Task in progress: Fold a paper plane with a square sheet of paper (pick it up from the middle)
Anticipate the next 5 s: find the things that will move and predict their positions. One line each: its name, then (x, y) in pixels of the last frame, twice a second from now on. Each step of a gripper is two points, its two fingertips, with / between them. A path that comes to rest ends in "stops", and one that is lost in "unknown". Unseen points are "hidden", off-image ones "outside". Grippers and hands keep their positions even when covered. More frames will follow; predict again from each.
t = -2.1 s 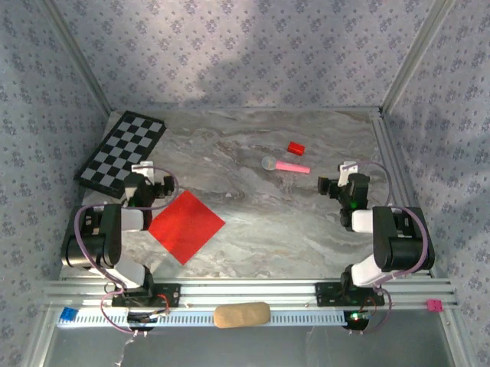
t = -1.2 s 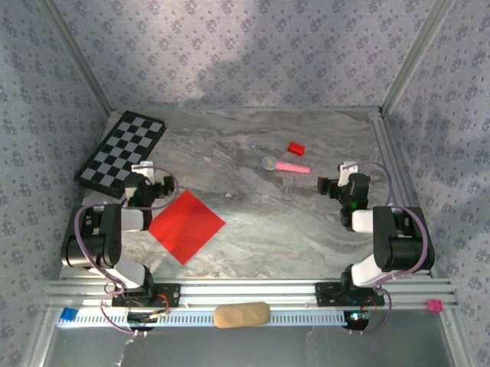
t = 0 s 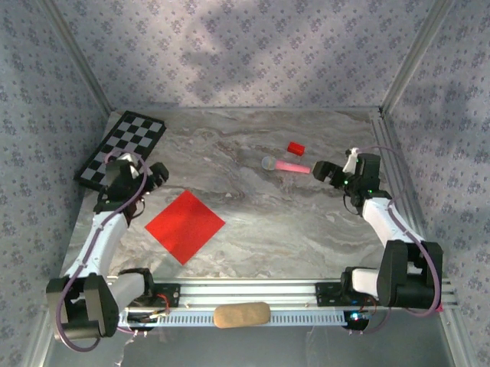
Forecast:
red square paper: (185, 227) (185, 227) (186, 226) (208, 222) (231, 218) (235, 217) stops
robot's left gripper: (141, 182)/(162, 169) (175, 215)/(197, 202) (178, 219)/(200, 207) (203, 213)/(227, 212) (232, 205)/(255, 211) (220, 204)/(243, 203) (220, 210)/(244, 210) stops
robot's right gripper: (316, 167)/(337, 175) (282, 185)/(301, 192) (279, 187)/(299, 194) (285, 193)/(305, 201) (302, 197)/(320, 211) (285, 198)/(305, 207) (280, 204)/(301, 211) stops

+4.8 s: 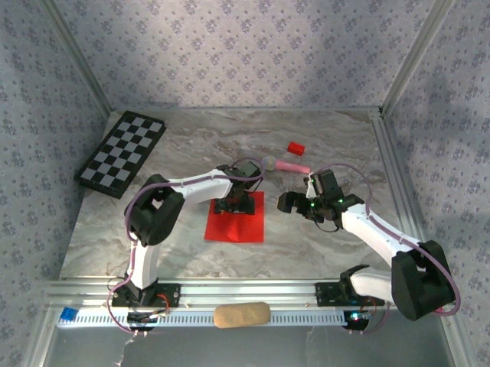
red square paper: (236, 216) (235, 217) (235, 217) (236, 217) (237, 215) (243, 213) (249, 210) (256, 208) (256, 208) (253, 209) (250, 211)
robot's left gripper: (224, 212)/(246, 212) (222, 211)/(247, 211) (222, 215)/(246, 215) (228, 214)/(244, 215) (232, 211)/(243, 211) (237, 204)/(246, 203) (246, 195)/(253, 192) (251, 205)/(258, 201) (247, 212)/(254, 208) (246, 210)/(253, 206) (240, 213)/(249, 209)
robot's right gripper: (280, 205)/(302, 212) (280, 205)/(302, 212) (280, 205)/(302, 212) (280, 205)/(302, 212) (282, 203)/(304, 210) (286, 196)/(309, 205) (288, 191)/(308, 202) (286, 193)/(305, 204) (282, 199)/(300, 208) (276, 204)/(295, 212) (274, 208)/(293, 215)

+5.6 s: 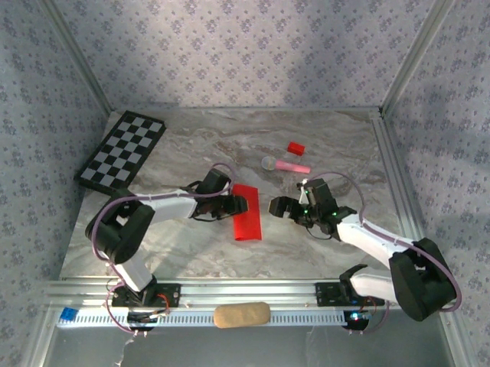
robot's right gripper: (271, 208)/(291, 215) (265, 208)/(286, 215) (266, 208)/(287, 215) (265, 209)/(286, 215) (265, 208)/(287, 214) (266, 210)/(288, 216) (266, 210)/(288, 216) (266, 210)/(287, 216) (264, 210)/(286, 216) (264, 210)/(283, 215) (264, 210)/(274, 212)

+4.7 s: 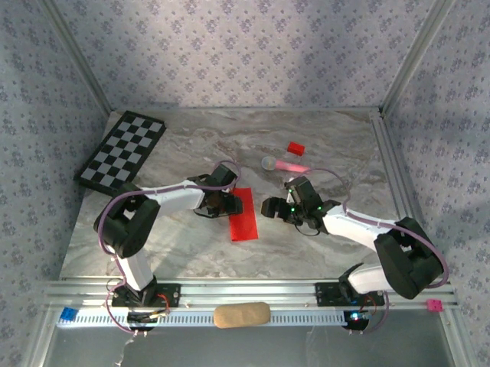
robot's left gripper: (225, 215)/(238, 213) (225, 215)/(238, 213) (225, 215)/(238, 213) (225, 215)/(238, 213) (226, 213)/(239, 211) (214, 210)/(229, 206) (222, 203)/(225, 201) (240, 204)/(240, 204) (239, 211)/(240, 211) (235, 217)/(235, 217) (239, 217)/(240, 217)
robot's right gripper: (264, 209)/(281, 214) (263, 211)/(264, 211) (247, 211)/(247, 211) (245, 214)/(246, 214) (246, 214)/(246, 214) (247, 214)/(247, 214) (251, 215)/(251, 215) stops

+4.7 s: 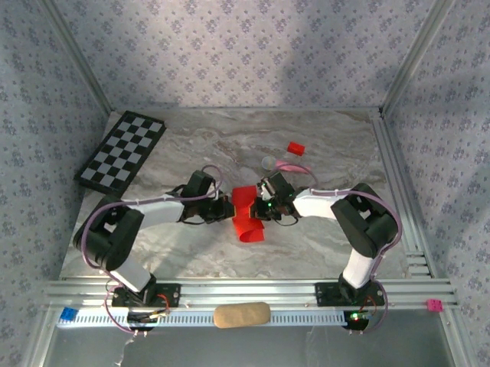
robot's left gripper: (235, 215)/(236, 215) (237, 224)/(237, 224) (235, 222)/(235, 222) (243, 226)/(243, 226) (235, 230)/(236, 230) (241, 231)/(241, 231) (238, 235)/(238, 235) (243, 234)/(243, 233) (239, 243)/(240, 243) (236, 248)/(237, 248) (239, 210)/(239, 210)

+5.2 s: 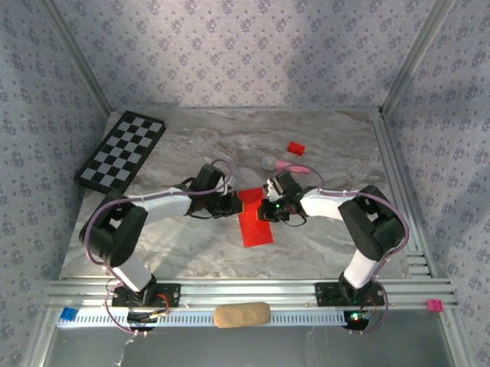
robot's left gripper: (243, 210)/(243, 210) (241, 213)/(242, 213) (240, 213)/(240, 213) (238, 208)/(239, 208) (239, 206)/(239, 206) (241, 204)/(241, 203) (238, 200)/(238, 200) (234, 195)/(234, 195) (230, 191)/(231, 191) (241, 192)/(241, 192) (239, 196)/(239, 195)

